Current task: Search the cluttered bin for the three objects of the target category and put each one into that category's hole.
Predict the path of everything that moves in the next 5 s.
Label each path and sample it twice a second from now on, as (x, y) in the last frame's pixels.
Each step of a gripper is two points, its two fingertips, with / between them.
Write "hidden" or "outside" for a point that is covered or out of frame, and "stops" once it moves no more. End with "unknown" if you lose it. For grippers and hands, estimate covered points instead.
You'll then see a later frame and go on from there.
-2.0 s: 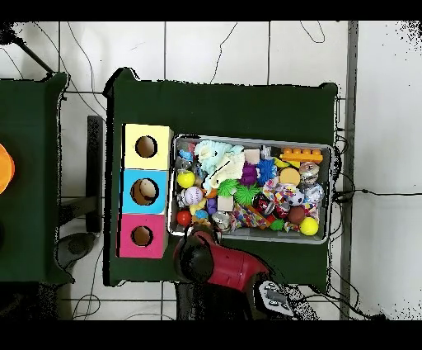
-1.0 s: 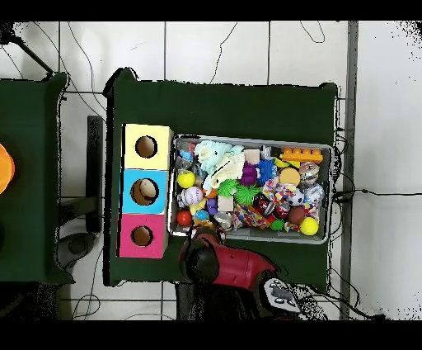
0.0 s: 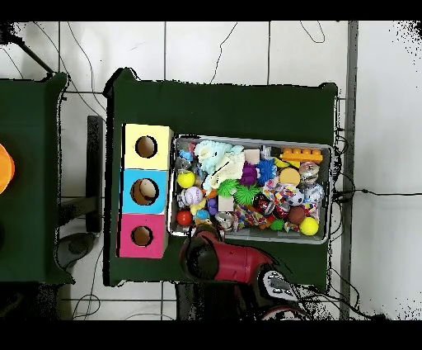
small brown and yellow plush toy: (203, 225) (203, 225) (203, 225) (202, 226) (192, 233) (170, 244) (151, 251) (144, 251) (144, 247) (143, 245) (144, 242)
gripper: (205, 226)/(217, 226) (210, 226)/(212, 226) (210, 226)/(212, 226) (210, 228)/(213, 228) (202, 236)/(205, 236) (175, 247)/(178, 247) (155, 254)/(158, 253) (152, 253)/(155, 253) (151, 248)/(154, 248) (151, 246)/(154, 246) (151, 242)/(154, 242)

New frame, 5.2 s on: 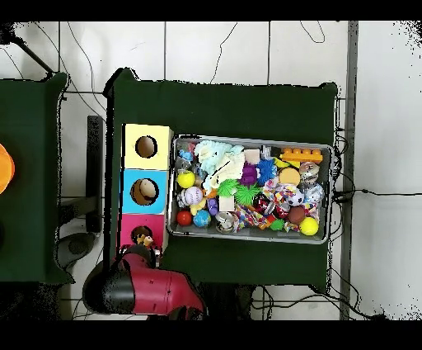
small brown and yellow plush toy: (144, 241) (144, 241) (141, 240) (138, 240) (138, 239) (139, 238) (142, 236) (142, 236) (141, 234) stops
gripper: (151, 242)/(154, 242) (151, 242)/(154, 242) (148, 241)/(151, 241) (144, 241)/(147, 241) (145, 240)/(148, 241) (145, 240)/(148, 240) (140, 235)/(154, 236) (141, 234)/(154, 235) (140, 233)/(153, 234) (137, 230)/(150, 230) (135, 227)/(149, 228)

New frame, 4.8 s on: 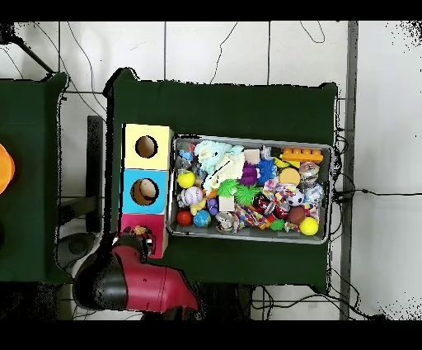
gripper: (136, 227)/(150, 228) (134, 226)/(148, 227) (131, 229)/(145, 229) (129, 229)/(144, 229) (139, 224)/(147, 225) (140, 228)/(140, 228) (143, 230)/(143, 230) (154, 231)/(154, 231) (153, 233)/(153, 233) (150, 230)/(150, 230) (150, 226)/(150, 226)

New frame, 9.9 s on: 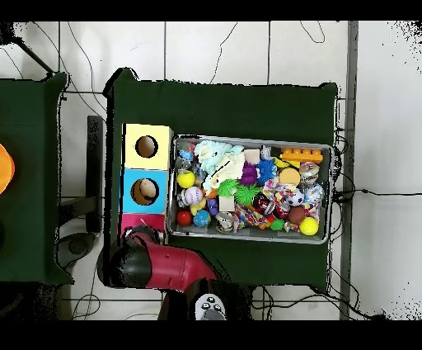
gripper: (151, 227)/(151, 227) (150, 227)/(150, 227) (148, 234)/(148, 234) (149, 238)/(149, 238) (150, 238)/(150, 238) (150, 239)/(150, 239) (147, 239)/(147, 239) (137, 256)/(137, 256) (136, 262)/(136, 262) (144, 255)/(144, 255) (159, 233)/(159, 233)

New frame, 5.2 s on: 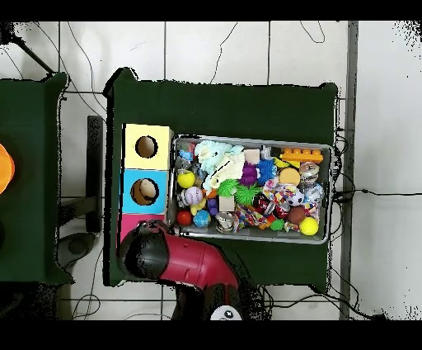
gripper: (164, 226)/(164, 226) (177, 216)/(177, 216) (194, 211)/(194, 211) (211, 206)/(211, 206) (221, 203)/(221, 203) (229, 194)/(229, 194) (238, 186)/(238, 186) (232, 177)/(243, 183) (238, 175)/(249, 181) (249, 174)/(260, 181) (261, 168)/(271, 175)

